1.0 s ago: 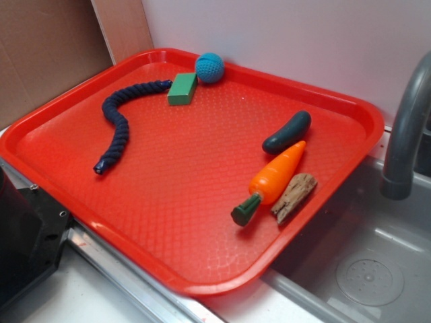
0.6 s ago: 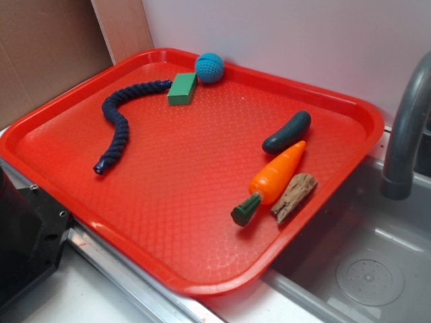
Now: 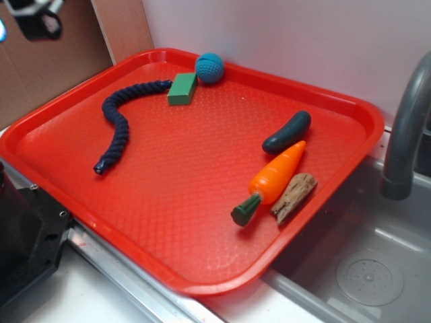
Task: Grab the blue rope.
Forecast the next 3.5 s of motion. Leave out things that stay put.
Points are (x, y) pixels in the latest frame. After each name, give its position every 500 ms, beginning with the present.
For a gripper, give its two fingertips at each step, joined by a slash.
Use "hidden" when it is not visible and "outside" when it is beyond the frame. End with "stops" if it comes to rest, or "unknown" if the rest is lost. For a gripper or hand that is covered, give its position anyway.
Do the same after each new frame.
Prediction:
blue rope: (117, 118) (117, 118) (117, 119) (117, 120) (106, 118) (86, 103) (39, 39) (38, 32)
robot's right gripper: (12, 44)/(57, 43) (65, 94)/(111, 92) (86, 122)/(131, 118) (90, 121)/(133, 119) (110, 121)/(131, 118) (94, 88)/(110, 85) (56, 5)/(74, 3) outside

